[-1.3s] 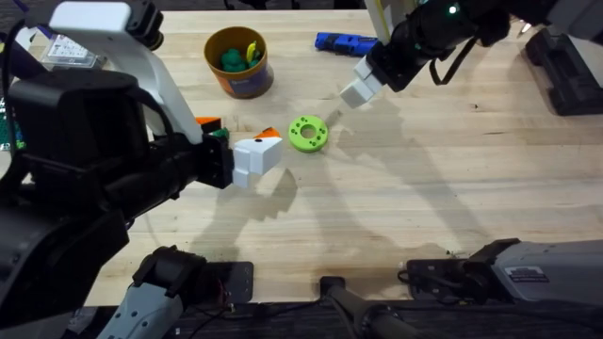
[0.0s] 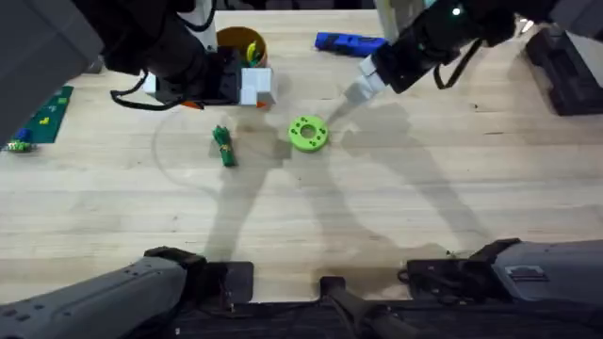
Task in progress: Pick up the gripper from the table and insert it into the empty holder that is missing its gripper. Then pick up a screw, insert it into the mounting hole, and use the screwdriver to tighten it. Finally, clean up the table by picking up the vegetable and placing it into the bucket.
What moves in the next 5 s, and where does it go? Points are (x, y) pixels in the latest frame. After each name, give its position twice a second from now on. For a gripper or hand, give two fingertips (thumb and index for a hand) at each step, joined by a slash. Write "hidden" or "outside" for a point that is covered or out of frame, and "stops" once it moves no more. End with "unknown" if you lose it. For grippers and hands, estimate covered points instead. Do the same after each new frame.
green toy vegetable: (224, 146) (224, 146) (224, 146) (223, 147) (222, 133) (226, 107) (231, 79) (236, 57) stops
robot's left gripper: (208, 104)/(259, 101) (200, 132)/(247, 125) (200, 153)/(242, 142) (210, 152)/(235, 144) (227, 145)/(227, 145) (208, 35)/(208, 35) (229, 53)/(237, 52) (194, 28)/(242, 24) (109, 61)/(190, 62) (87, 87)/(175, 89) (87, 87)/(175, 89)
robot's right gripper: (356, 95)/(394, 67) (380, 79)/(427, 65) (437, 64)/(497, 58) (463, 70)/(526, 69) stops

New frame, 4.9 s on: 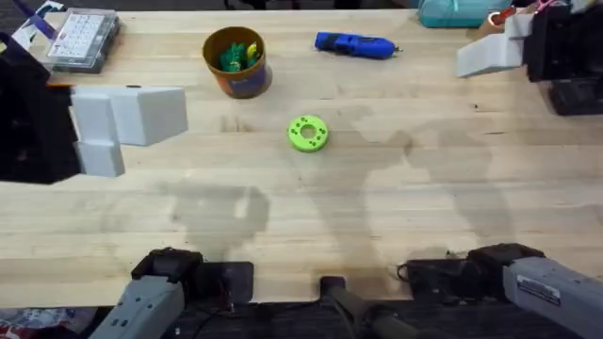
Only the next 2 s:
human hand: outside outside outside (373, 108)/(398, 93) (356, 69)/(391, 29)

